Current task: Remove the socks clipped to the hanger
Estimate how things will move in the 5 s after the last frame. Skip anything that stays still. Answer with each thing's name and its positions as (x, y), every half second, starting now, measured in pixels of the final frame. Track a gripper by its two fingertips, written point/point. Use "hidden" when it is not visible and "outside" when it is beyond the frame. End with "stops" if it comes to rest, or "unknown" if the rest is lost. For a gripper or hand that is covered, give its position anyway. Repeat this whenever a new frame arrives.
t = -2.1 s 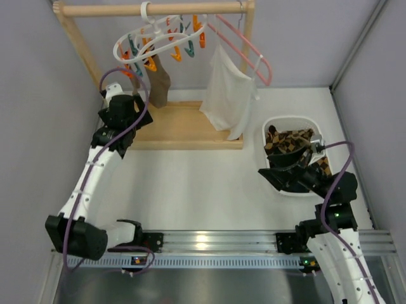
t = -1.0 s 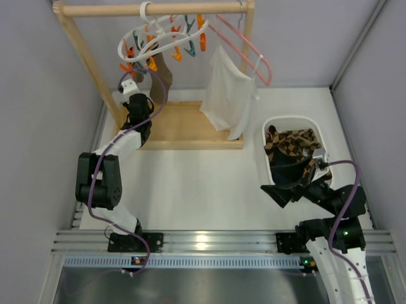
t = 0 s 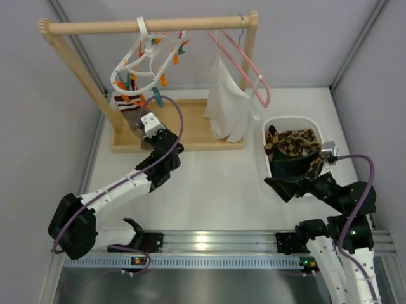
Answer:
brown sock with striped cuff: (133, 119) (128, 101) (131, 102) (132, 97) (133, 97) (133, 99) (141, 100) (155, 97) (165, 102) (176, 105) (194, 106)
brown sock with striped cuff: (141, 111) (148, 94) (151, 95) (148, 91) (151, 89) (150, 93) (154, 95) (155, 96) (157, 97) (154, 104) (160, 103)
white clip hanger with colored pegs: (149, 63) (154, 48) (154, 48) (155, 47) (156, 47) (155, 47) (156, 46) (160, 43) (159, 43) (156, 45) (150, 47)
robot's left gripper: (160, 127)/(160, 127) (155, 116)/(155, 116) (158, 105)/(158, 105) (160, 106)/(160, 106) (161, 108)/(161, 108) (160, 115)/(160, 115) (169, 117)/(169, 117) (184, 124)/(184, 124) (193, 125)/(193, 125) (212, 127)/(212, 127) (220, 125)/(220, 125)
robot's right gripper: (266, 177)/(275, 161) (266, 171)/(275, 156) (265, 171)/(275, 157) (266, 172)/(275, 158) (265, 173)/(274, 158) (265, 173)/(274, 159) (264, 173)/(273, 160) (263, 171)/(272, 158) (264, 155)/(272, 142) (268, 154)/(277, 139) (270, 126)/(281, 114)

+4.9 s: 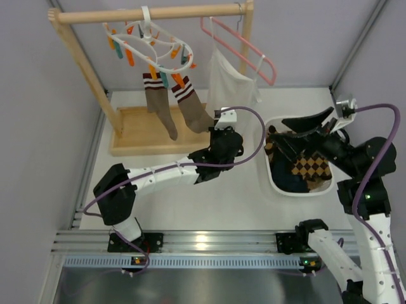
brown sock with striped cuff: (192, 106) (203, 103) (205, 103) (205, 103) (205, 104) (207, 107) (212, 133) (227, 153) (228, 161) (238, 172) (273, 172)
brown sock with striped cuff: (160, 103) (162, 99) (165, 101) (166, 100) (168, 101) stops
robot's left gripper: (219, 125)/(219, 125) (229, 123)/(229, 123) (235, 122)/(235, 122) (237, 122)/(237, 122) (238, 122)/(238, 122) (237, 122)/(237, 122) (233, 134)/(233, 134) (228, 138)/(228, 138) (226, 154)/(226, 154) (237, 164)/(237, 164) (275, 162)/(275, 162)
robot's right gripper: (270, 132)/(282, 119) (226, 92)/(244, 81) (182, 93)/(203, 81) (182, 82)/(200, 72) (182, 73)/(197, 66) (187, 67)/(192, 65) (186, 67)/(191, 65) (177, 75)/(194, 67) (187, 89)/(215, 75) (245, 116)/(274, 107) (307, 143)/(333, 144)

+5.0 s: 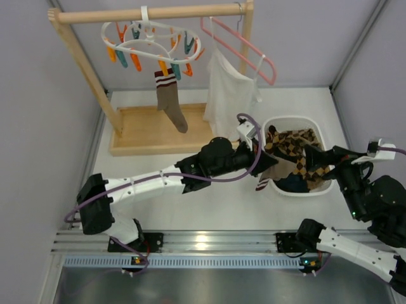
brown sock with striped cuff: (275, 172) (297, 171) (300, 178) stops
brown sock with striped cuff: (170, 99) (170, 99) (170, 99) (170, 99) (170, 99) (170, 99) (170, 100) (170, 103) (180, 113) (183, 120) (188, 121)
robot's left gripper: (278, 161)/(278, 161) (310, 153)/(310, 153) (293, 154)/(309, 162) (243, 159)/(262, 167) (183, 170)/(206, 171) (137, 165)/(162, 160) (125, 166)/(150, 159) (129, 139)/(156, 133) (141, 88)/(171, 82) (149, 74)/(174, 69) (158, 71)/(177, 65)
robot's right gripper: (308, 143)/(334, 145) (312, 150)/(338, 152) (315, 150)/(342, 153) (297, 151)/(323, 149) (231, 155)/(253, 144) (196, 138)/(213, 127) (179, 124)/(187, 117) (182, 130)/(182, 130) (189, 144)/(189, 144) (197, 154)/(197, 154) (203, 158)/(203, 158)

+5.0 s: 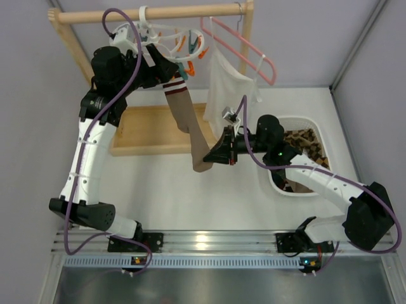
brown sock with striped cuff: (188, 121) (188, 121) (188, 121) (196, 150) (225, 170) (250, 171) (270, 159) (289, 156) (283, 160) (289, 164) (296, 168)
robot's left gripper: (158, 71)/(177, 65) (168, 73)/(179, 71) (169, 67)/(179, 66) (172, 64)/(176, 64) (162, 78)/(177, 76) (153, 116)/(170, 111) (143, 153)/(163, 150) (136, 159)/(158, 154) (136, 159)/(158, 155) (135, 159)/(156, 155) (131, 159)/(153, 154)
robot's right gripper: (203, 158)/(203, 158) (204, 161)/(204, 160) (204, 161)/(204, 161) (205, 162)/(205, 162) (212, 163)/(212, 163) (233, 159)/(233, 159) (279, 141)/(279, 141) (290, 138)/(290, 138) (288, 138)/(288, 138) (302, 147)/(315, 154) (303, 128)/(325, 137)

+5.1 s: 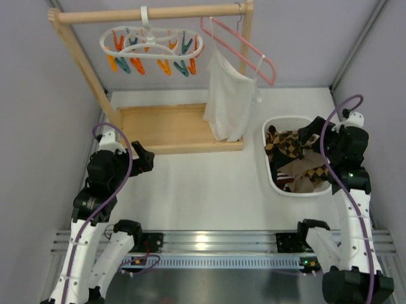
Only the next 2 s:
robot's left gripper: (131, 159)/(153, 154) (125, 158)/(149, 154) (118, 162)/(142, 162) stops
robot's right gripper: (300, 129)/(322, 137) (290, 149)/(317, 149) (309, 159)/(339, 159) (312, 162)/(343, 162) (311, 163)/(342, 162)

